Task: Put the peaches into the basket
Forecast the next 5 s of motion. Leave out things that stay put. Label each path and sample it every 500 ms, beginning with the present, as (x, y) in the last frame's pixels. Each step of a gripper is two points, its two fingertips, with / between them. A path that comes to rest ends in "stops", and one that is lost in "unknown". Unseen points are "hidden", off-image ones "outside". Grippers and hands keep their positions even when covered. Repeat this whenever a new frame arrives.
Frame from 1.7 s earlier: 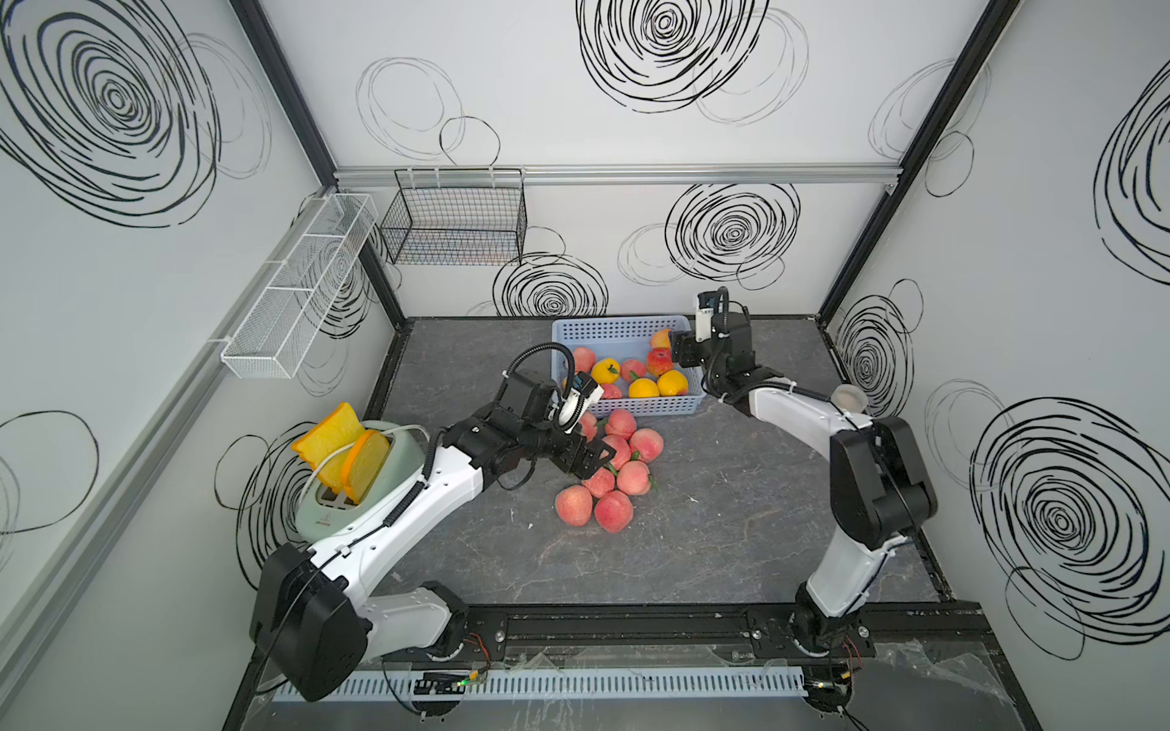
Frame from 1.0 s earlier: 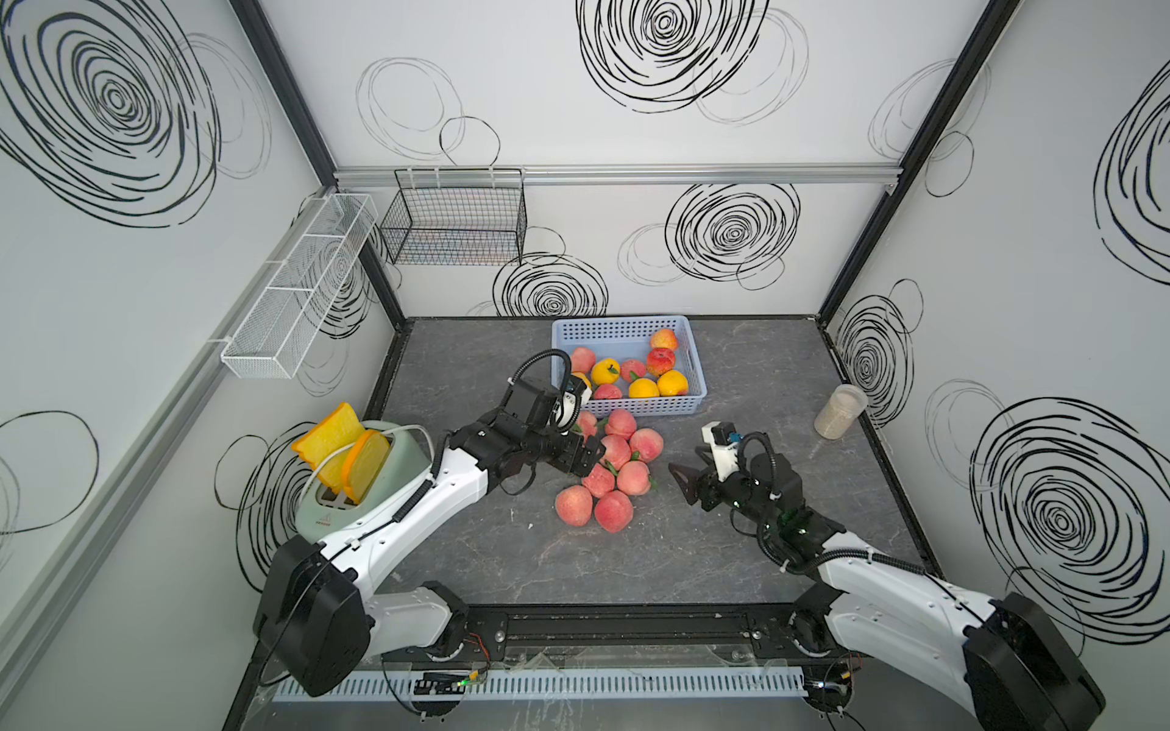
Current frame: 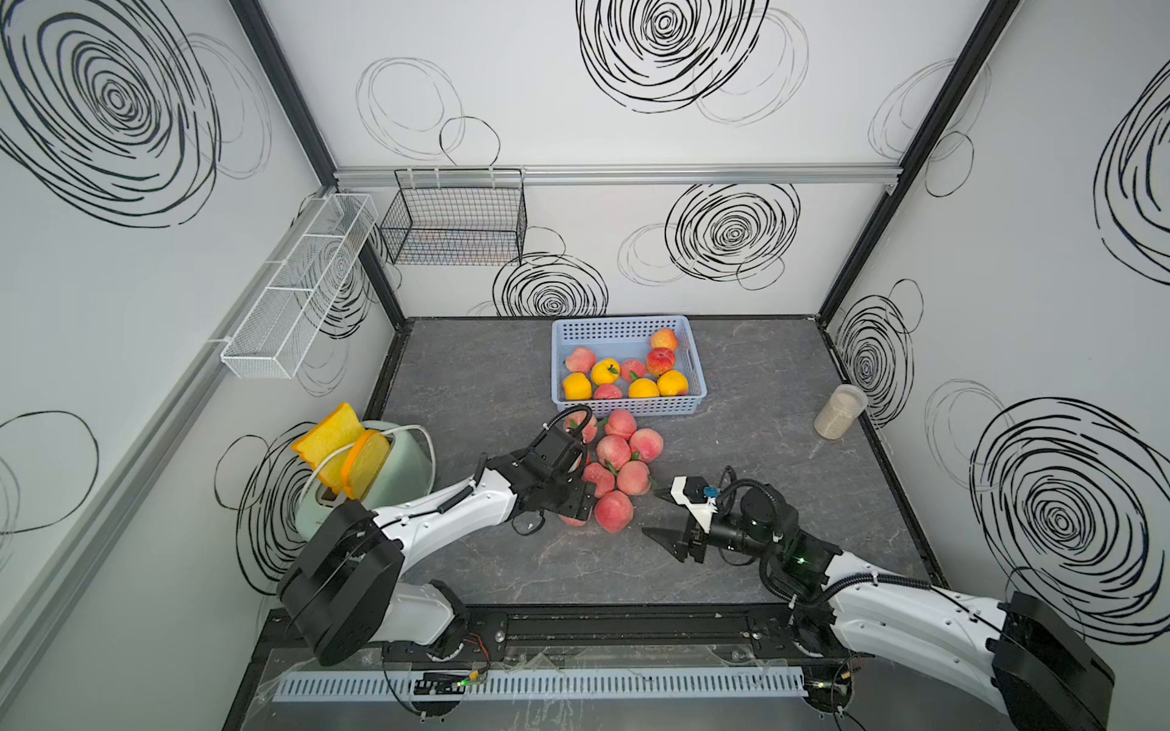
pink peach: (574, 506) hidden hidden (612, 371) (623, 340) (635, 334) (637, 336) (635, 341) hidden (638, 347) (638, 347)
left gripper: (594, 492)/(587, 521) (588, 492)/(581, 521) (591, 471)/(584, 499) (621, 377)/(612, 401) (634, 337)/(628, 359) (648, 330)/(639, 352) (651, 330)/(642, 352) (648, 335)/(640, 357) (649, 338)/(638, 360) (649, 328)/(637, 351) (642, 343)/(627, 368)
right gripper: (654, 490)/(642, 530) (651, 494)/(638, 533) (653, 493)/(638, 530) (672, 475)/(650, 509) (674, 470)/(653, 505) stops

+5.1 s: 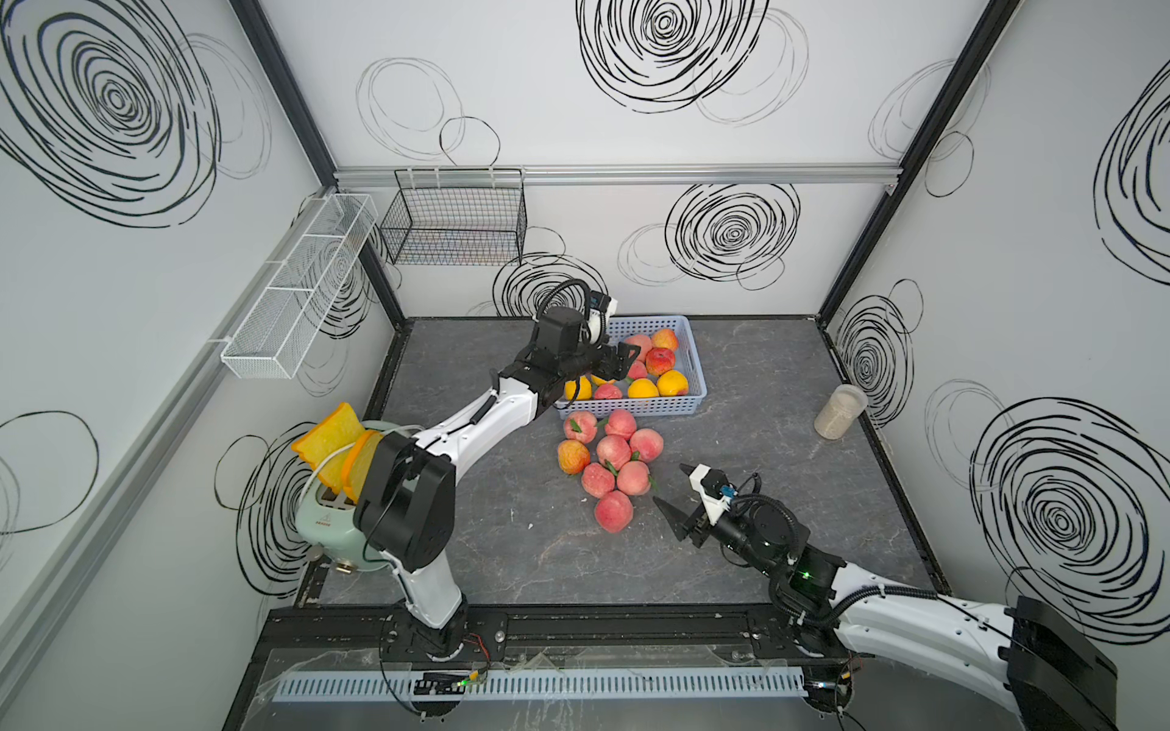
pink peach: (645, 444) (645, 444) (645, 444) (645, 444) (647, 443) (652, 439) (659, 427) (665, 397) (652, 363) (630, 348) (619, 345)
left gripper: (640, 347)/(625, 373) (617, 412)/(599, 439) (614, 472)/(589, 496) (612, 473)/(588, 499) (610, 473)/(586, 498) (609, 472)/(585, 497) (609, 471)/(585, 497) (608, 471)/(584, 496) (605, 469)/(581, 494) (601, 465)/(577, 490) (599, 461)/(576, 487)
right gripper: (680, 464)/(653, 497) (691, 453)/(661, 478) (665, 444)/(665, 454) (647, 438)/(654, 458) (640, 437)/(649, 456) (640, 437)/(651, 455) (646, 428)/(657, 448) (650, 401)/(662, 421) (638, 370)/(652, 389) (618, 357)/(633, 374) (612, 353)/(625, 371)

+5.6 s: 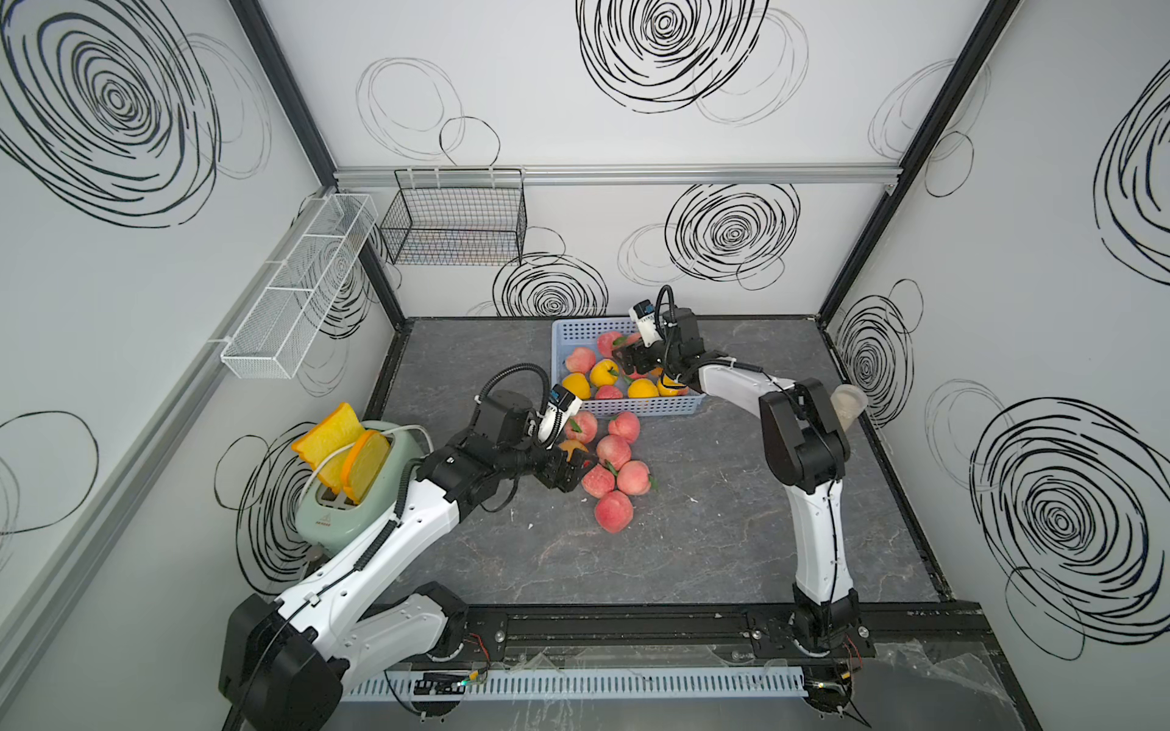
orange-red peach: (574, 457) (574, 457) hidden hidden hidden hidden hidden hidden (580, 385) (592, 373) (607, 373)
left gripper: (598, 459)/(576, 484) (594, 456)/(577, 483) (589, 446)/(580, 477) (589, 448)/(583, 477) (589, 450)/(583, 477) (588, 449)/(583, 477) (585, 443)/(581, 471) (589, 431)/(582, 462) (595, 381)/(589, 407) (604, 367)/(599, 393) (616, 364)/(611, 390)
right gripper: (614, 349)/(625, 371) (641, 376)/(658, 404) (671, 450)/(691, 486) (680, 464)/(656, 494) (676, 466)/(654, 496) (669, 470)/(652, 501) (662, 477)/(645, 512) (660, 478)/(644, 513) (666, 473)/(647, 508) (673, 468)/(651, 501) (674, 466)/(652, 499)

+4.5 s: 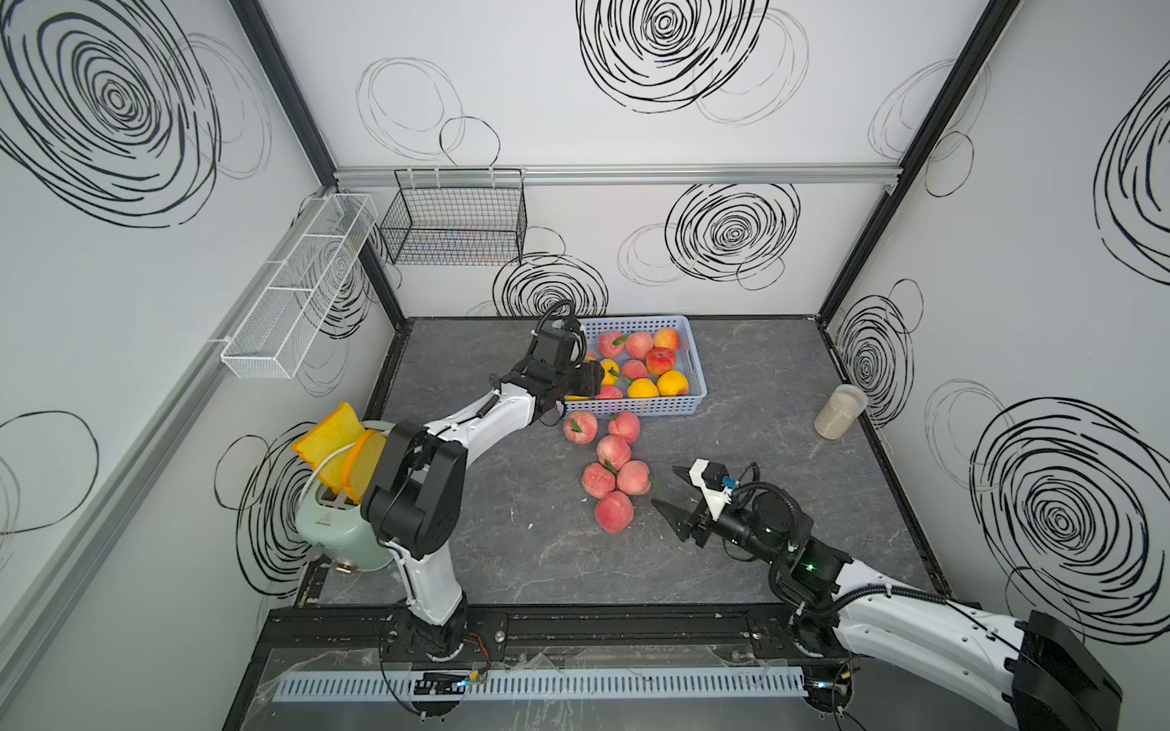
orange-red peach: (590, 373) (606, 373) (616, 373) stops
left gripper: (603, 367)/(598, 393) (615, 364)/(610, 390) (619, 367)/(614, 392) (617, 367)/(611, 396) (614, 405)/(603, 431) (612, 451)/(594, 475) (611, 462)/(587, 486) stops
right gripper: (673, 468)/(651, 501) (674, 466)/(652, 499) (675, 466)/(653, 499) (676, 466)/(653, 499) (666, 472)/(660, 503) (653, 479)/(669, 508) (645, 478)/(662, 499) (632, 476)/(650, 495) stops

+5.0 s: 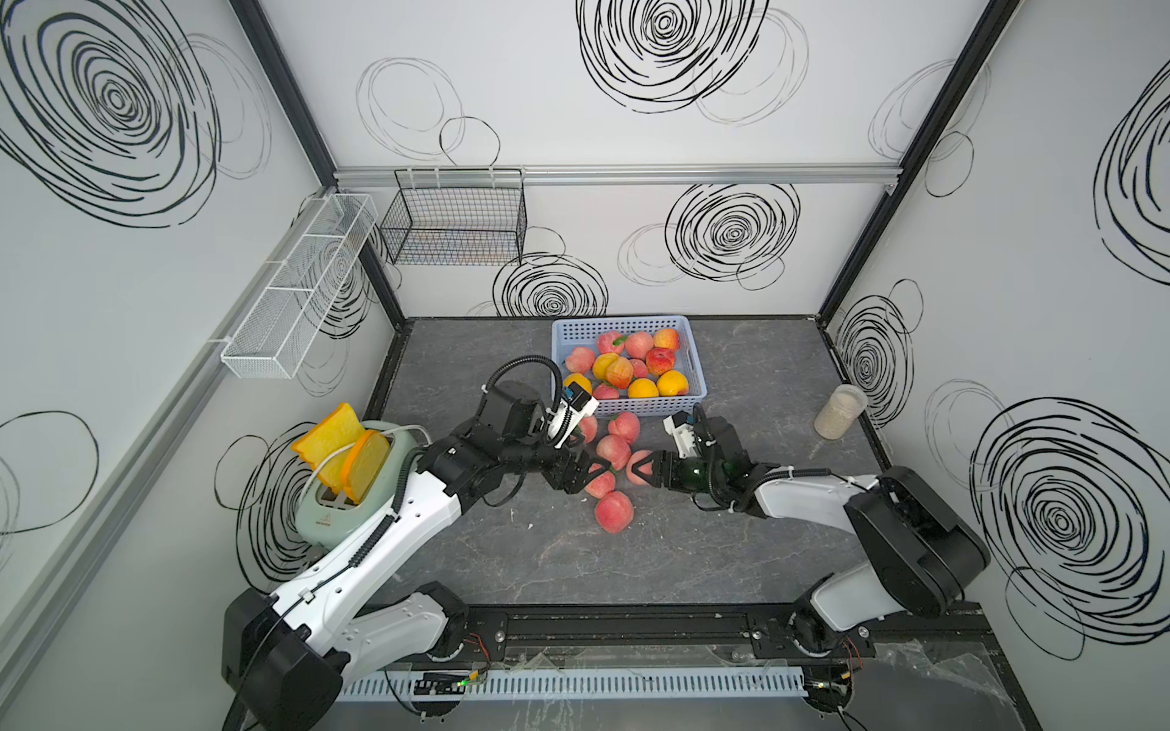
pink peach: (642, 466) (661, 416) (681, 366) (681, 346) (670, 341) (665, 338) stops
right gripper: (633, 466)/(649, 484) (650, 417)/(662, 437) (667, 367)/(674, 389) (667, 346)/(672, 367) (657, 339)/(663, 359) (652, 337)/(657, 358) (652, 337)/(656, 359) (667, 345)/(671, 369) (663, 422)/(676, 456) (680, 478)/(697, 517) (705, 465)/(678, 489)

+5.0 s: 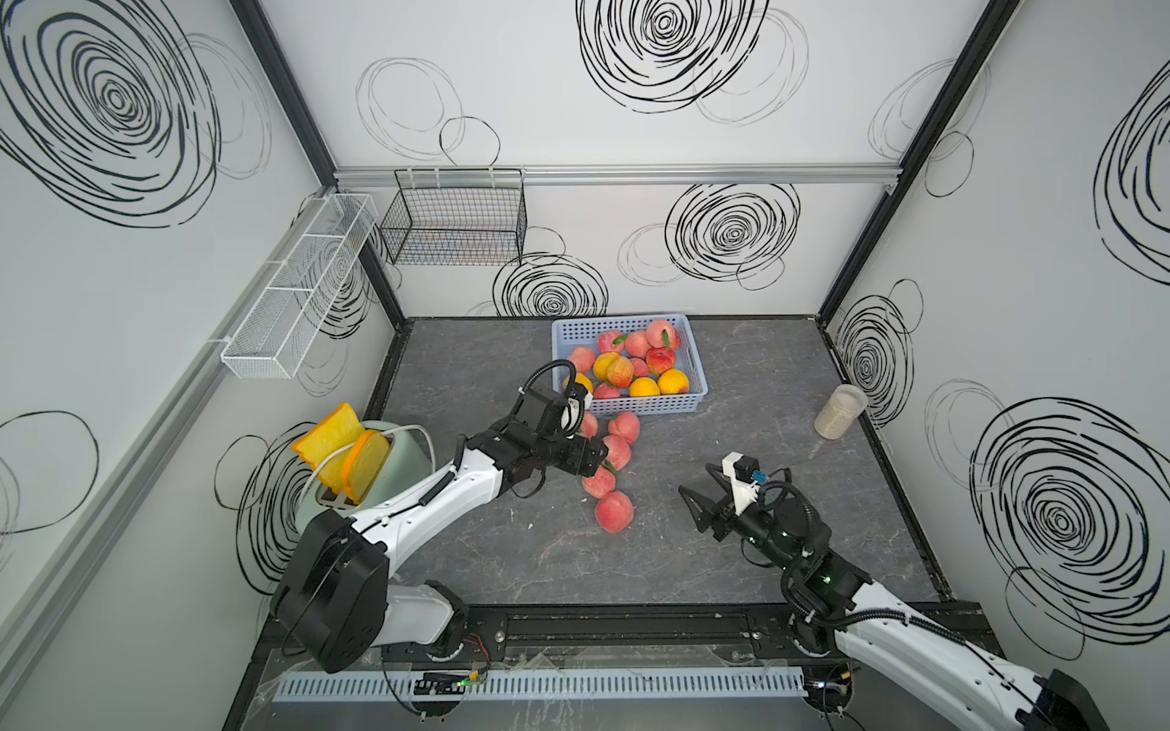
pink peach: (580, 428) (580, 428) (580, 428) (580, 428) (580, 428) hidden (584, 426) (591, 418) (592, 390) (590, 360) (587, 353)
left gripper: (609, 446)/(594, 475) (601, 432)/(593, 459) (599, 424)/(594, 451) (601, 421)/(596, 447) (601, 420)/(595, 446) (599, 421)/(593, 447) (601, 423)/(596, 450) (609, 421)/(604, 450) (608, 392)/(605, 423) (606, 356)/(603, 385) (603, 345)/(601, 371)
right gripper: (706, 464)/(678, 488) (695, 473)/(669, 498) (690, 478)/(664, 504) (688, 479)/(662, 506) stops

